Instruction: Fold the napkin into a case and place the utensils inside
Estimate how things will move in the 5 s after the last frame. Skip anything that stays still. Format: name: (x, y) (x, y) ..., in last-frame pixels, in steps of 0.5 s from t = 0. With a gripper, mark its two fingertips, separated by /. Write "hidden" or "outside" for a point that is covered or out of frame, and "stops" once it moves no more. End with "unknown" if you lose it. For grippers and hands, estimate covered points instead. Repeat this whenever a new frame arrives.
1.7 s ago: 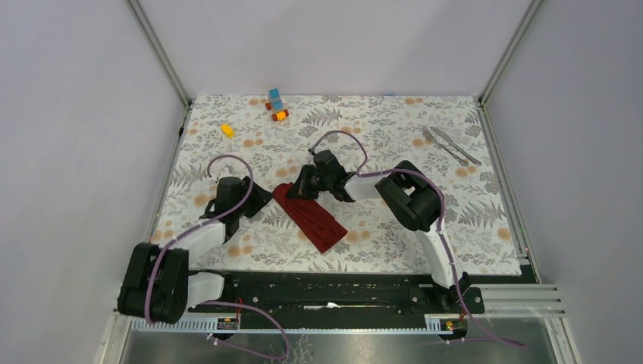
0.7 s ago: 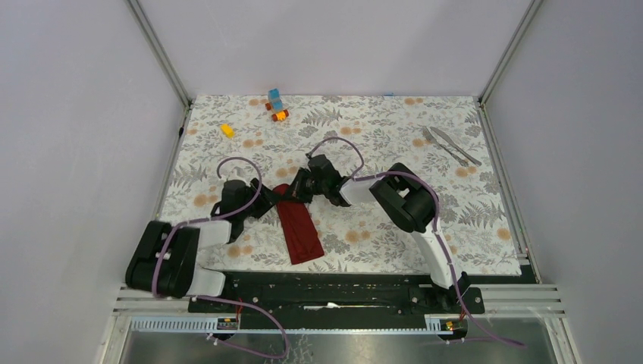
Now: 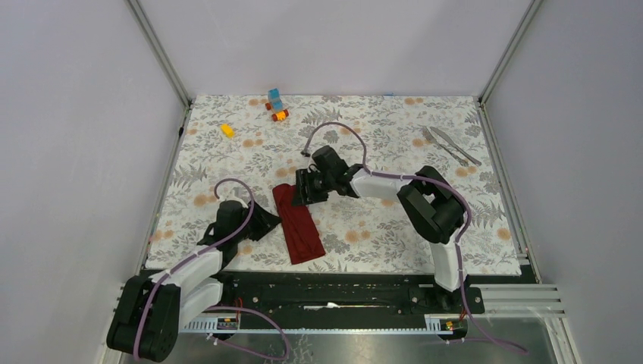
robot's left gripper: (275, 225)/(281, 219) (291, 225)/(292, 224) (299, 223)/(300, 223) (300, 223)/(300, 223) (299, 223)/(299, 223) (297, 224)/(297, 223) (278, 202)/(279, 201) (298, 194)/(298, 194) (294, 193)/(294, 193) stops
robot's right gripper: (292, 205)/(302, 204) (298, 224)/(306, 217) (301, 219)/(312, 211) (303, 223)/(310, 217) (301, 221)/(301, 221) (300, 220)/(300, 220) (300, 220)/(300, 220) (300, 220)/(300, 220) (293, 213)/(301, 213) (285, 207)/(291, 209) (300, 232)/(304, 233)

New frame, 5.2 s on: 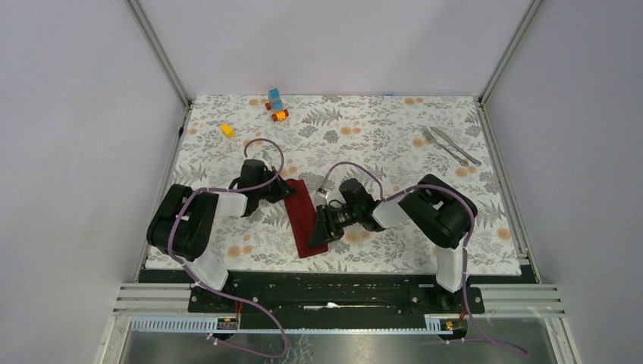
dark red napkin: (304, 219) (306, 218) (308, 218) (308, 218) (307, 222) (306, 225) (320, 217) (340, 208) (339, 208) (337, 207) (333, 205)
robot's left gripper: (294, 191)/(294, 191) (290, 192)/(295, 190) (238, 176)/(252, 166) (218, 191)/(234, 178) (217, 192)/(232, 179) (221, 194)/(237, 181) (259, 193)/(270, 186) (318, 191)/(325, 186) (335, 183)/(339, 180) (334, 178)/(339, 175) (324, 181)/(329, 177)
robot's right gripper: (308, 245)/(313, 245) (319, 233)/(333, 226) (280, 215)/(302, 205) (292, 220)/(305, 213) (298, 214)/(299, 214) (293, 210)/(293, 210) (318, 207)/(318, 207) (352, 192)/(365, 195) (345, 237)/(349, 237) (329, 219)/(336, 219) (343, 232)/(350, 233)

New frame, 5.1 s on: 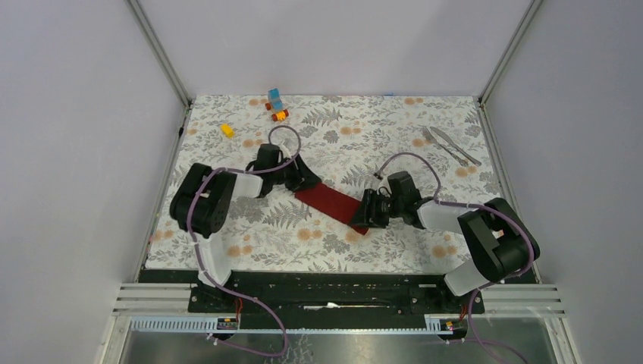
dark red napkin: (332, 204) (325, 201) (323, 199) (322, 197) (291, 192) (270, 194) (266, 194) (261, 187) (273, 198) (277, 202) (260, 204)
robot's left gripper: (314, 184)/(320, 179) (287, 207)/(295, 200) (299, 202)/(307, 198) (297, 214)/(306, 209) (292, 226)/(302, 219) (285, 196)/(303, 193) (267, 204)/(281, 204) (256, 190)/(266, 184) (284, 205)/(297, 192) (284, 193)/(299, 186) (270, 193)/(281, 184)
robot's right gripper: (350, 223)/(359, 225) (343, 188)/(356, 191) (344, 186)/(359, 189) (356, 191)/(369, 195) (316, 175)/(327, 178) (294, 156)/(312, 157) (344, 182)/(363, 185) (344, 191)/(361, 193) (341, 193)/(357, 196) (342, 192)/(358, 194) (345, 199)/(361, 201)

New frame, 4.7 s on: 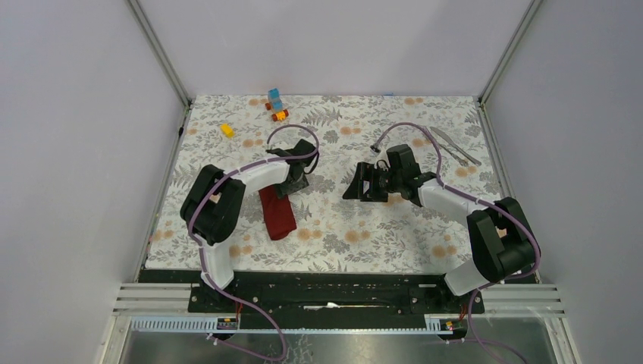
dark red napkin: (276, 203) (245, 205) (225, 203) stops
silver fork: (444, 147) (444, 147) (444, 147) (444, 147) (444, 147) (444, 147) (444, 147) (425, 159) (381, 189) (359, 200) (344, 206)
robot's left gripper: (282, 195)/(296, 188) (247, 193)/(257, 182) (234, 191)/(245, 176) (293, 161)/(308, 160) (307, 175)/(320, 181) (329, 201)/(340, 210) (331, 207)/(343, 216) (324, 200)/(338, 207) (311, 212)/(328, 203) (326, 206)/(335, 197) (330, 198)/(337, 193)
robot's right gripper: (344, 196)/(360, 198) (346, 202)/(362, 204) (348, 205)/(365, 207) (363, 185)/(386, 184) (429, 136)/(450, 142) (434, 141)/(452, 143) (437, 146)/(446, 146) (426, 158)/(426, 158) (382, 187)/(382, 187) (357, 198)/(357, 198) (341, 205)/(341, 205)

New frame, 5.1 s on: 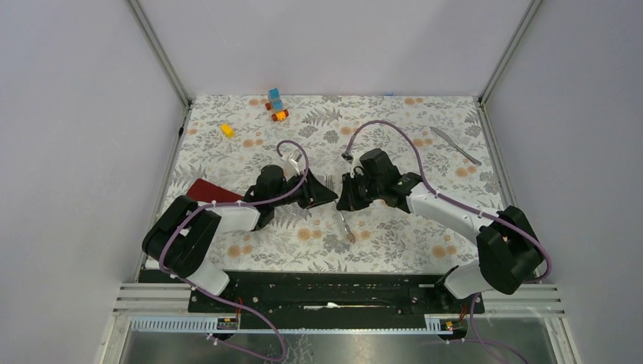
silver fork: (340, 208) (337, 207) (329, 203) (329, 196) (330, 198) (330, 200) (329, 201) (309, 195) (257, 191) (202, 187) (196, 185)
robot's left gripper: (333, 198)/(338, 195) (336, 192)/(336, 192) (329, 187)/(330, 187) (315, 195)/(328, 188) (321, 190)/(328, 187) (324, 189)/(328, 188) (326, 190)/(329, 189) (313, 187)/(313, 187) (191, 181)/(191, 181) stops
robot's right gripper: (338, 207)/(338, 207) (333, 218)/(343, 215) (334, 227)/(334, 227) (333, 219)/(333, 219) (334, 219)/(334, 219) (335, 221)/(335, 221) (335, 221)/(335, 221) (321, 216)/(334, 211) (275, 200)/(289, 202) (257, 210)/(268, 212) (259, 213)/(266, 213)

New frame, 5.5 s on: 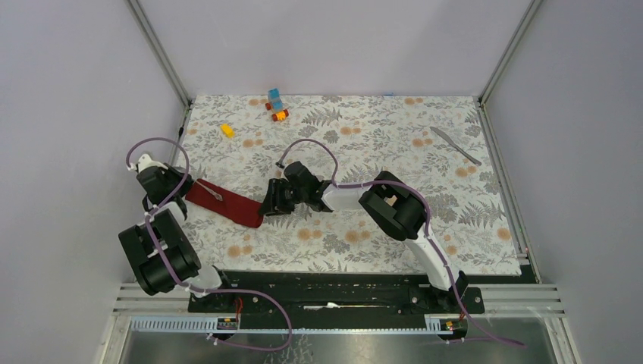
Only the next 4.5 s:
silver fork: (197, 184) (192, 187) (192, 188) (224, 182) (252, 180) stops
robot's left gripper: (188, 175)/(188, 175) (191, 175)/(191, 175) (175, 184)/(175, 184) (201, 170)/(201, 170) (245, 175)/(245, 175) (248, 180)/(256, 172) (237, 179)/(246, 165) (239, 174)/(245, 164) (241, 173)/(245, 168) (243, 176)/(246, 171)
robot's right gripper: (259, 213)/(266, 214) (259, 214)/(265, 214) (259, 214)/(265, 214) (261, 203)/(280, 194) (266, 204)/(278, 189) (276, 196)/(276, 196) (266, 194)/(266, 194) stops

